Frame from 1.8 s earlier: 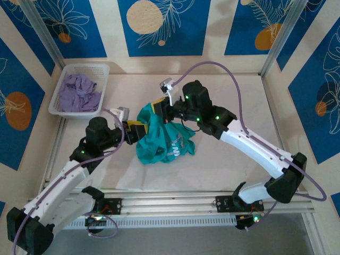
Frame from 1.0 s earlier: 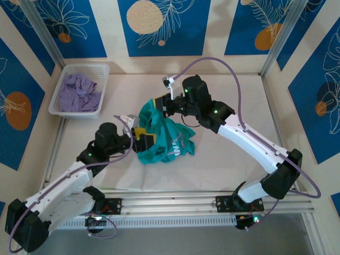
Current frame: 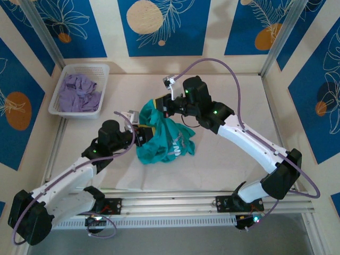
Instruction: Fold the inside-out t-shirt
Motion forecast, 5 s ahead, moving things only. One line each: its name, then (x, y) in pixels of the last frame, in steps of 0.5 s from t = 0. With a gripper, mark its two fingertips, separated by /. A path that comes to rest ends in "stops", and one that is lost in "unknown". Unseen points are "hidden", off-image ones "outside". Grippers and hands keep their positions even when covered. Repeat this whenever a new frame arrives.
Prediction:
teal t-shirt: (162, 134) (162, 134) (162, 134) (159, 137) (158, 139) (158, 139) (169, 119) (174, 107) (168, 117) (162, 126) (157, 130)
robot's left gripper: (151, 127)/(154, 128) (151, 127)/(153, 128) (147, 128)/(147, 128) (130, 121)/(130, 121) (125, 120)/(125, 120) (125, 120)/(125, 120) (119, 117)/(119, 117) (104, 84)/(104, 84) (111, 91)/(111, 91) (105, 94)/(105, 94) (104, 104)/(104, 104)
robot's right gripper: (155, 101)/(155, 101) (156, 100)/(156, 100) (158, 101)/(159, 101) (185, 128)/(193, 127) (176, 127)/(183, 127) (168, 125)/(173, 125) (188, 101)/(188, 101) (207, 88)/(207, 88) (198, 103)/(198, 103) (182, 124)/(185, 124) (187, 144)/(193, 145)

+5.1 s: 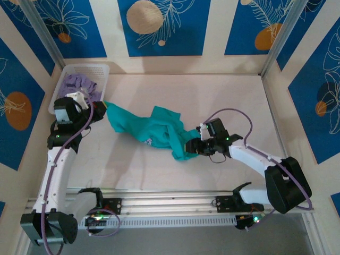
teal t-shirt: (156, 131) (157, 131) (156, 130) (156, 129) (156, 130) (157, 133) (157, 134) (157, 133) (156, 134) (154, 136) (153, 141)
robot's left gripper: (104, 104)/(104, 104) (106, 106)/(106, 106) (106, 102)/(106, 102) (94, 97)/(94, 97) (98, 104)/(98, 104) (99, 104)/(99, 104) (99, 105)/(99, 105) (97, 105)/(97, 105) (94, 103)/(94, 103) (91, 100)/(91, 100) (95, 112)/(95, 112)
robot's right gripper: (186, 149)/(192, 150) (185, 150)/(188, 150) (194, 120)/(194, 120) (194, 122)/(194, 122) (190, 131)/(190, 131) (191, 131)/(192, 131) (198, 128)/(198, 128) (198, 128)/(198, 128) (200, 125)/(200, 125) (177, 160)/(178, 159) (183, 156)/(188, 156)

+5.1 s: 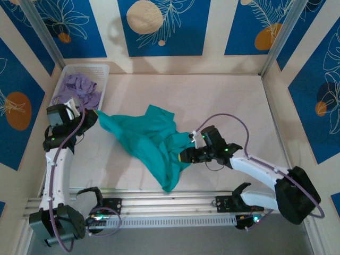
teal t-shirt: (152, 142) (153, 141) (158, 137) (161, 134) (161, 134) (161, 134) (161, 133) (159, 130) (152, 119) (153, 114) (152, 98)
robot's left gripper: (96, 113)/(96, 113) (97, 112)/(97, 112) (103, 115)/(103, 115) (109, 115)/(109, 115) (110, 113)/(110, 113) (110, 113)/(110, 113) (110, 114)/(110, 114) (109, 111)/(109, 111) (84, 85)/(84, 85) (79, 67)/(79, 67) (87, 50)/(87, 50)
robot's right gripper: (179, 158)/(184, 157) (165, 159)/(170, 158) (182, 134)/(184, 133) (184, 144)/(190, 142) (189, 171)/(195, 168) (189, 168)/(192, 167) (190, 167)/(190, 167) (197, 142)/(197, 142) (225, 97)/(225, 97) (234, 83)/(234, 83) (227, 59)/(227, 59)

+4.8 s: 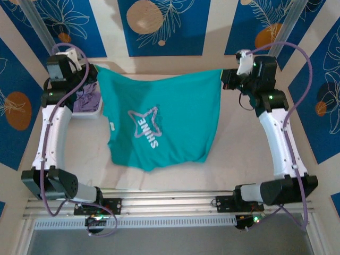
teal t-shirt: (161, 117) (138, 69) (154, 108) (158, 120) (162, 124) stops
robot's left gripper: (94, 68)/(94, 68) (71, 45)/(71, 45) (53, 35)/(53, 35) (117, 57)/(120, 56) (129, 88)/(139, 86) (184, 136)/(191, 145) (188, 141)/(191, 145) (189, 142)/(189, 142) (186, 139)/(186, 139) stops
robot's right gripper: (223, 72)/(223, 72) (239, 59)/(239, 59) (259, 63)/(259, 63) (219, 61)/(220, 61) (210, 98)/(217, 99) (208, 140)/(214, 143) (205, 144)/(206, 145) (207, 130)/(208, 131) (207, 126)/(211, 127) (194, 135)/(202, 135) (192, 141)/(199, 143)

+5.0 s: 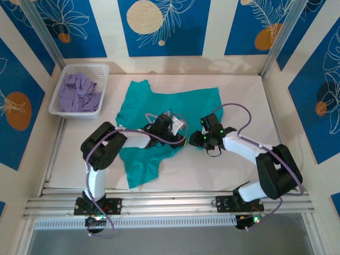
robot's right gripper: (192, 141)/(199, 143) (196, 141)/(198, 141) (209, 136)/(209, 136) (220, 121)/(220, 121) (214, 120)/(217, 120) (205, 128)/(211, 129) (215, 124)/(215, 124) (201, 117)/(201, 117) (215, 120)/(218, 121) (206, 126)/(212, 125) (203, 125)/(209, 124)

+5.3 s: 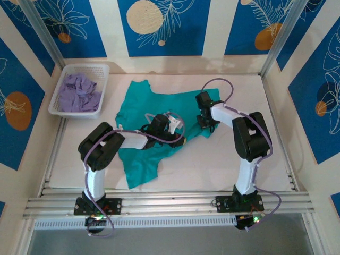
teal t-shirt: (161, 124) (161, 124) (161, 124) (161, 124) (161, 124) (161, 125) (161, 125) (161, 125) (161, 119) (161, 113) (161, 109)
robot's left gripper: (185, 140)/(185, 140) (185, 140)/(185, 140) (186, 140)/(186, 140) (186, 140)/(186, 140) (185, 138)/(187, 140) (180, 134)/(185, 136) (144, 143)/(153, 145) (125, 180)/(135, 180) (127, 184)/(131, 184) (127, 153)/(127, 153) (78, 81)/(78, 81)
robot's right gripper: (206, 124)/(209, 123) (213, 114)/(213, 114) (205, 118)/(205, 118) (210, 120)/(210, 120) (216, 119)/(216, 119) (222, 122)/(222, 122) (219, 125)/(219, 125) (218, 125)/(218, 125) (217, 126)/(217, 126) (219, 122)/(219, 122) (235, 89)/(235, 89)

